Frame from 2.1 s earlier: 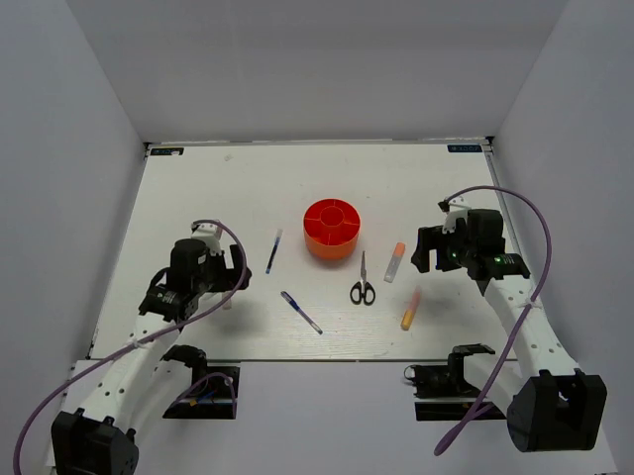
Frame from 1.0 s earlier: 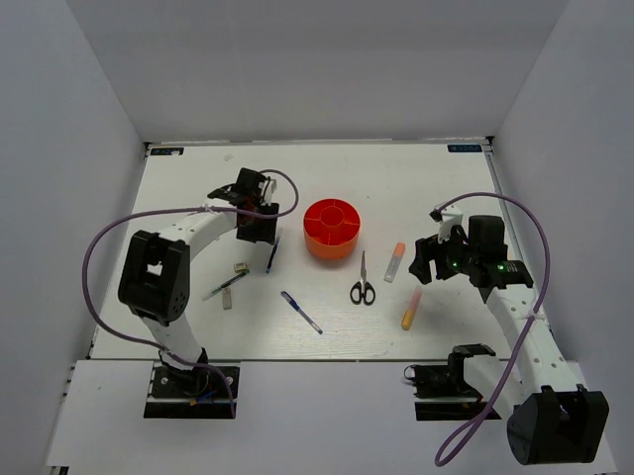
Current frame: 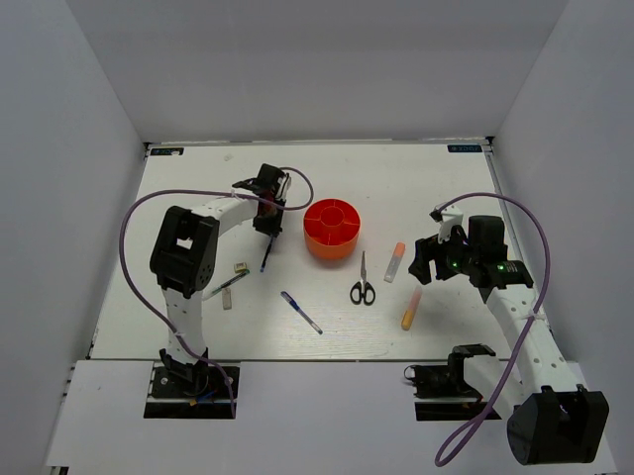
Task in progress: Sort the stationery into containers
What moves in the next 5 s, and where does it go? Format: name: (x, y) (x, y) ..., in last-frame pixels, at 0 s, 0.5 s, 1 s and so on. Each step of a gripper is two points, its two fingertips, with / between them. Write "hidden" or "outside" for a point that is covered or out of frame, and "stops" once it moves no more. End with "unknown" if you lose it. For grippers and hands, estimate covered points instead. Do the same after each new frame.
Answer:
dark blue pen with clear cap: (268, 250) (265, 253) (282, 226) (313, 202) (316, 212) (314, 221) stops
robot's left gripper: (273, 235)/(276, 236) (268, 238)/(271, 238) (288, 197)/(290, 197) (315, 176)/(317, 177) (318, 188)/(320, 188) (309, 205)/(318, 207) (297, 203)/(297, 203) (287, 290)/(300, 284) (286, 307)/(298, 300) (289, 303)/(294, 300) (289, 300)/(291, 298)

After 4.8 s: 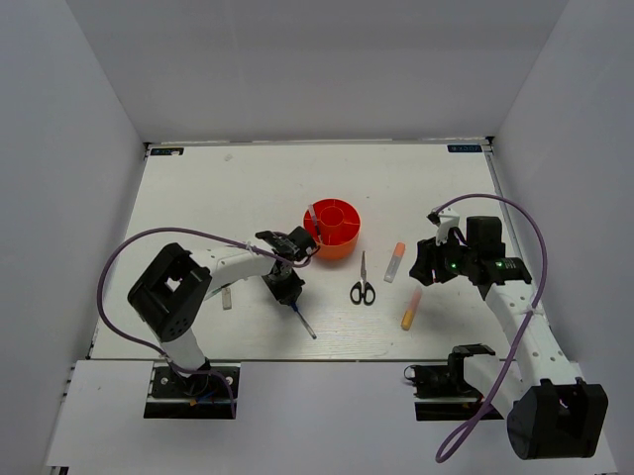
blue and white ballpoint pen: (300, 316) (298, 300) (300, 272) (305, 245) hidden hidden hidden hidden hidden hidden (331, 203)
robot's left gripper: (290, 303)/(292, 301) (291, 281)/(293, 280) (296, 248)/(298, 248) (305, 228)/(308, 229) (316, 204)/(318, 204) (316, 187)/(319, 187) (317, 179)/(319, 179) (321, 169)/(324, 169) (321, 181)/(324, 181) (312, 183)/(326, 184) (281, 204)/(303, 207)
robot's right gripper: (411, 272)/(426, 265) (411, 272)/(426, 264) (411, 272)/(426, 265) (411, 272)/(426, 265) (410, 272)/(426, 266) (410, 273)/(426, 266) (410, 273)/(425, 266) (410, 273)/(425, 266) (410, 273)/(425, 266) (408, 274)/(424, 266) (394, 307)/(398, 288)

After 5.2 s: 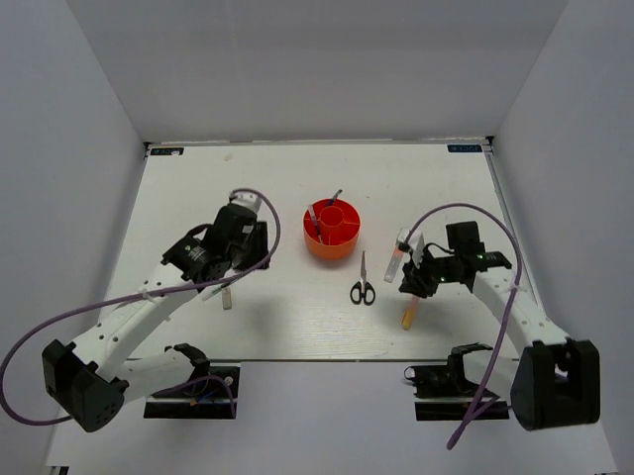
grey highlighter with orange cap: (394, 262) (394, 262) (395, 263) (396, 258) (371, 219) (349, 188) (342, 203) (341, 210) stops
robot's left gripper: (255, 257)/(269, 257) (252, 302)/(265, 303) (249, 310)/(262, 311) (246, 311)/(259, 312) (246, 312)/(258, 313) (245, 312)/(257, 312) (243, 312)/(255, 312) (248, 305)/(248, 305) (231, 296)/(244, 295) stops
robot's right gripper: (399, 288)/(402, 281) (389, 246)/(414, 244) (394, 257)/(407, 260) (397, 255)/(403, 256) (363, 206)/(368, 205) (342, 177)/(345, 175) (339, 191)/(343, 188) (353, 190)/(355, 187) (398, 274)/(420, 268) (409, 299)/(428, 300) (409, 295)/(427, 298)

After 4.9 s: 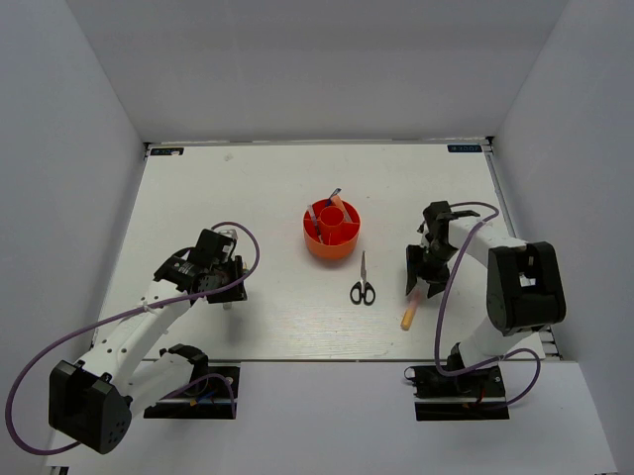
green pen: (226, 284) (226, 284) (226, 284) (226, 284) (226, 284) (226, 284) (226, 284) (226, 284) (226, 284) (230, 279) (251, 248)
yellow-orange highlighter with pink cap: (411, 309) (417, 311) (408, 295) (378, 216) (350, 194) (348, 208) (350, 213) stops
small tan eraser: (241, 267) (241, 267) (241, 267) (241, 267) (241, 267) (241, 267) (241, 267) hidden hidden hidden (226, 258)
grey rectangular eraser: (227, 298) (227, 298) (227, 298) (227, 298) (227, 298) (227, 298) (227, 298) (227, 298) (227, 298) (229, 299) (240, 308)
robot's left gripper: (232, 298)/(245, 297) (232, 298)/(244, 297) (233, 298)/(244, 297) (231, 297)/(241, 296) (231, 297)/(241, 295) (232, 297)/(242, 295) (235, 298)/(239, 298) (230, 272)/(243, 273) (229, 276)/(241, 279) (236, 275)/(236, 275) (242, 257)/(242, 257)
robot's right gripper: (408, 293)/(427, 296) (415, 298)/(419, 299) (406, 279)/(409, 279) (369, 187)/(371, 186) (345, 179)/(346, 177) (346, 204)/(348, 202) (349, 199)/(355, 193) (372, 235)/(382, 228) (382, 239)/(392, 234) (389, 235)/(399, 231) (392, 236)/(402, 233)

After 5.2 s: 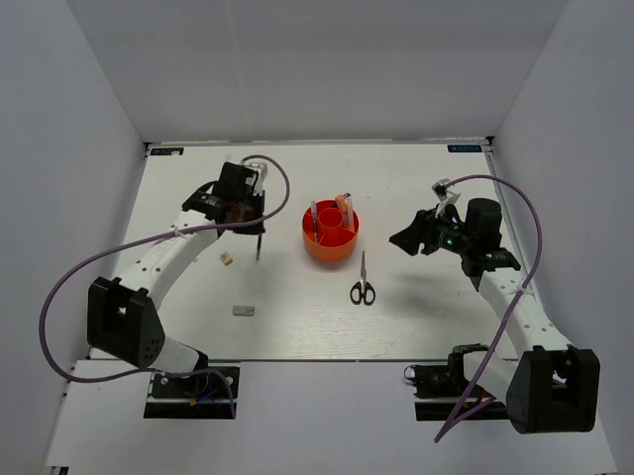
green pen: (260, 237) (314, 200) (313, 212) hidden (309, 220) stops
robot's left gripper: (263, 230)/(263, 230) (315, 188)/(315, 188) (314, 197)/(314, 197) (312, 208)/(318, 209) (307, 210)/(309, 210) (223, 250)/(237, 244) (220, 267)/(232, 260) (223, 261)/(228, 259) (268, 246)/(274, 246) (329, 219)/(334, 221) (332, 215)/(337, 217)
robot's right gripper: (391, 237)/(403, 232) (400, 235)/(400, 235) (401, 233)/(401, 233) (401, 234)/(407, 232) (404, 234)/(406, 233) (397, 233)/(414, 230) (401, 238)/(417, 232) (401, 239)/(415, 233) (408, 237)/(408, 237) stops

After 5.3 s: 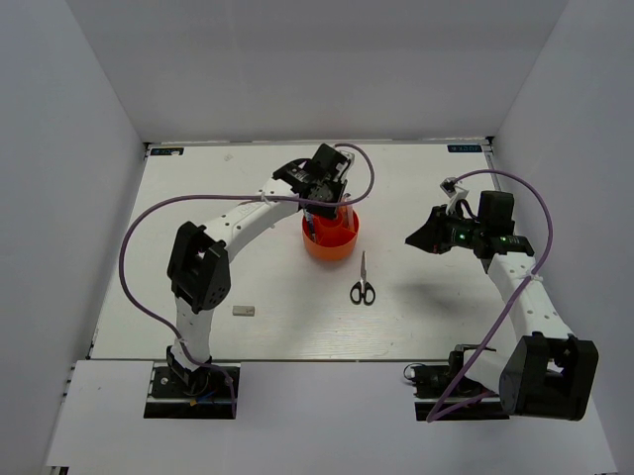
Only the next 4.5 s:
grey rectangular eraser: (244, 311) (244, 311) (244, 311) (244, 311) (244, 311) (244, 311) (248, 306) (288, 245) hidden hidden
robot's left gripper: (327, 214)/(333, 217) (326, 215)/(329, 215) (247, 266)/(271, 258) (241, 310)/(254, 297) (242, 314)/(252, 303) (242, 315)/(249, 306) (246, 315)/(248, 314) (297, 238)/(299, 237) (326, 210)/(328, 210) (328, 216)/(330, 217)

